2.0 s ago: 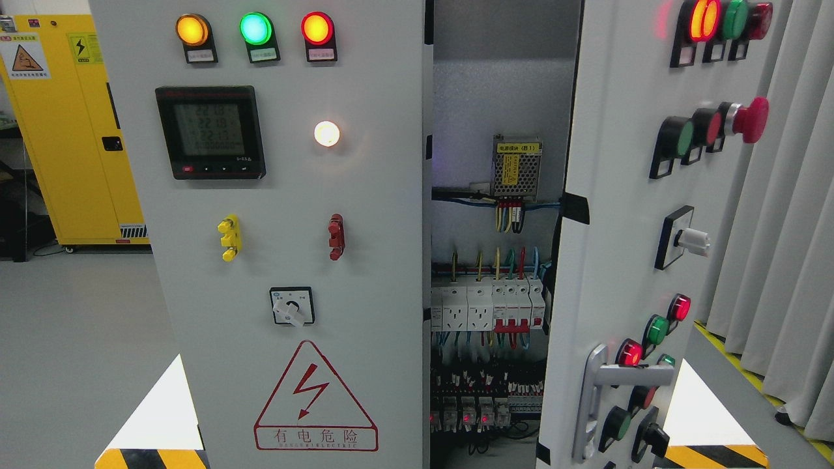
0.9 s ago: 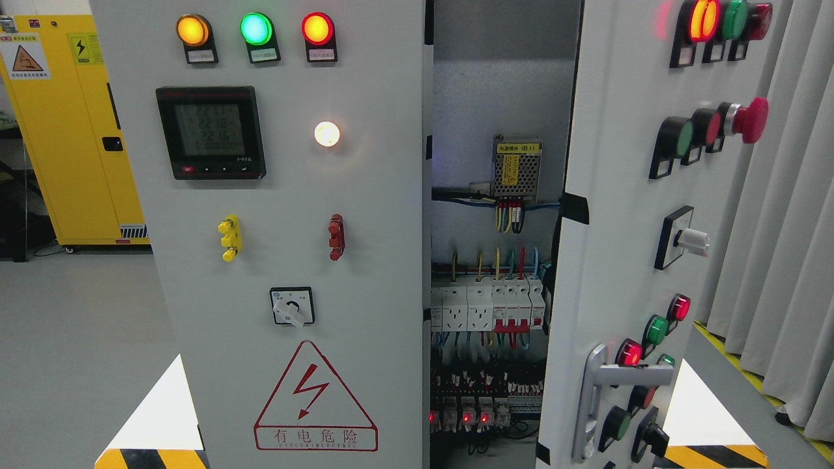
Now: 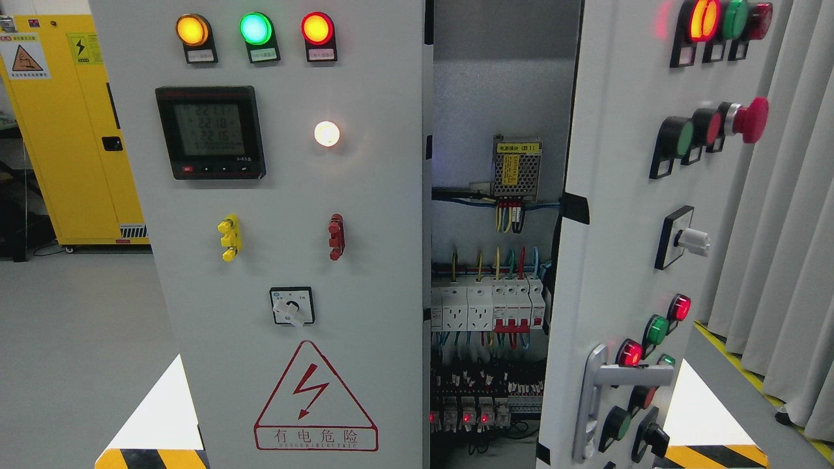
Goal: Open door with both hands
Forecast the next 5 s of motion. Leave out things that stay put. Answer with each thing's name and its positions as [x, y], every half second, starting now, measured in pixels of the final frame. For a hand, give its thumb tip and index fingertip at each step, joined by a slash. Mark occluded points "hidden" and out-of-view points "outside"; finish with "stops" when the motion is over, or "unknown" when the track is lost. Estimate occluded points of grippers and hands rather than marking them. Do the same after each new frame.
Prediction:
grey cabinet door with push buttons and handle: [645, 232] [645, 232] [645, 232] [645, 232] [645, 232] [645, 232] [654, 233] [692, 237] [741, 242] [764, 248] [765, 252]
left robot hand: outside outside [300, 468]/[388, 447] [346, 390]/[440, 351] [404, 321]/[497, 295] [487, 261]/[565, 244] [552, 238]/[618, 227] [612, 239]/[676, 231] [675, 241]/[735, 233] [730, 238]/[775, 226] [779, 251]/[819, 237]

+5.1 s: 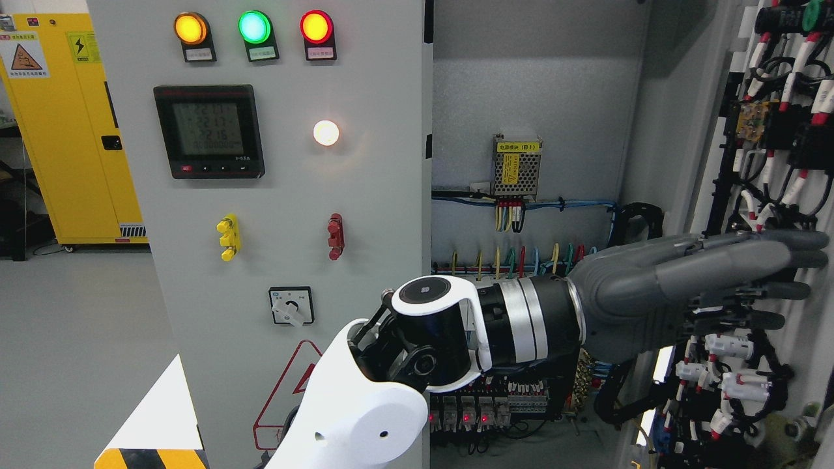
left robot hand: [790, 254]/[829, 240] [827, 274]/[833, 256] [833, 294]/[833, 268] outside outside outside outside outside outside outside outside

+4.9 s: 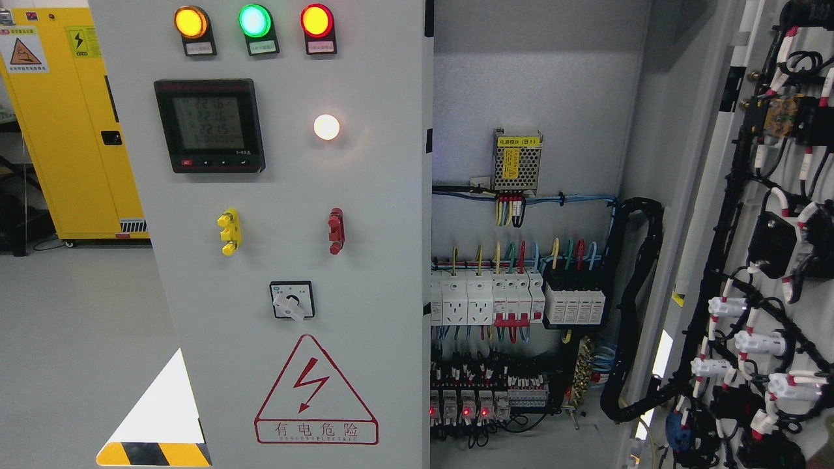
right robot hand: outside outside outside outside outside outside outside [455, 339]/[486, 279] [441, 296]/[473, 240] [433, 283]/[458, 232] [433, 275]/[449, 228]

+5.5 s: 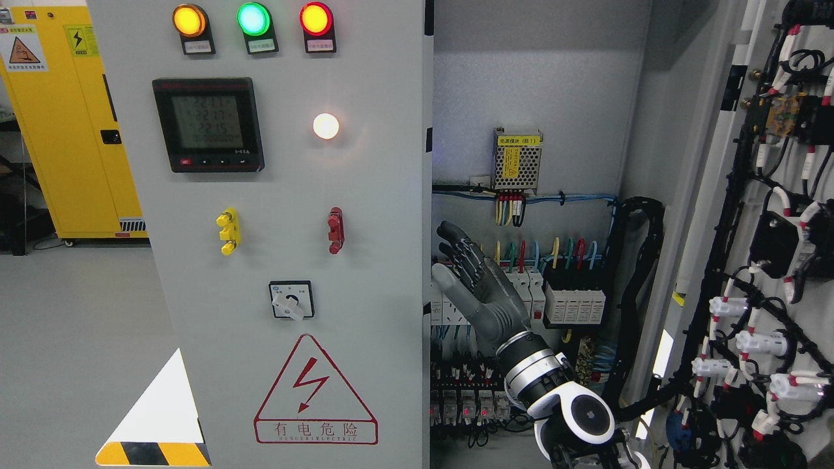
grey cabinet door with meter and warning sign: [281, 229] [281, 229] [281, 229] [280, 229] [264, 231] [196, 240] [128, 248] [72, 255] stops
right robot hand: [434, 266]/[440, 224] [432, 265]/[423, 220] [435, 259]/[416, 216] [433, 263]/[408, 221] [431, 273]/[400, 229] [428, 282]/[395, 237] [426, 291]/[389, 244] [419, 310]/[378, 261] [393, 375]/[338, 322] [350, 455]/[263, 405] [281, 468]/[196, 462]

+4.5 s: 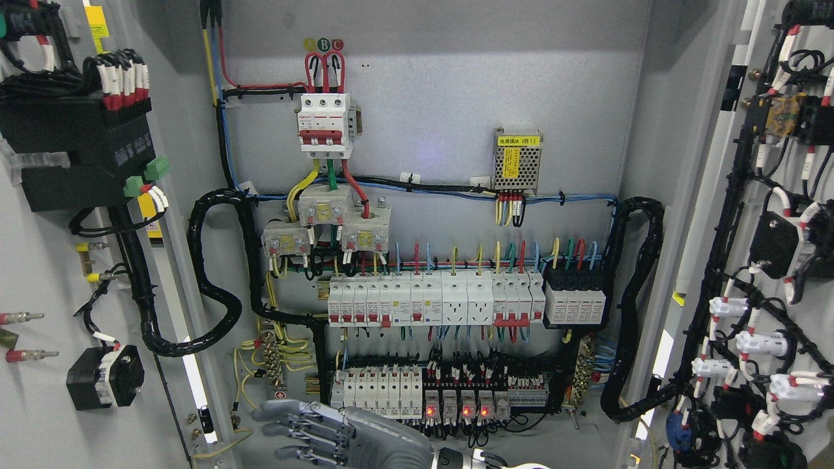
right robot hand: [349, 456]/[262, 406] [280, 468]/[196, 462] outside outside outside outside outside outside outside outside outside

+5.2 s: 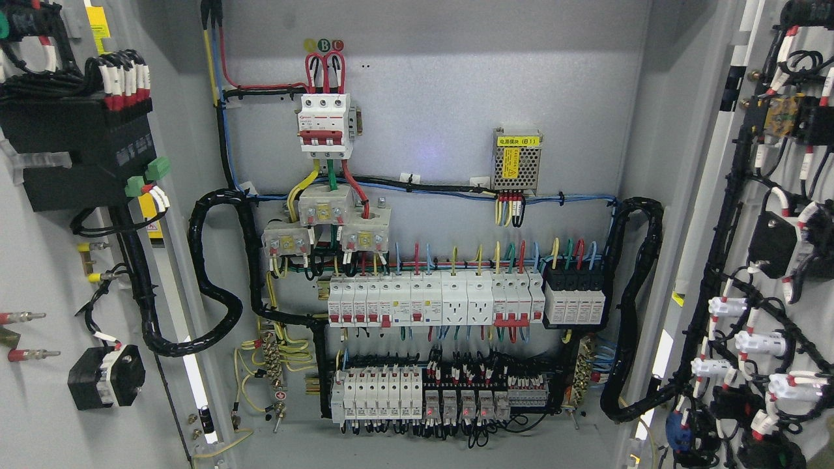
grey cabinet door with meter and warning sign: [74, 255] [74, 255] [74, 255] [73, 255] [71, 255] [68, 257] [62, 261] [58, 264] [55, 266] stops

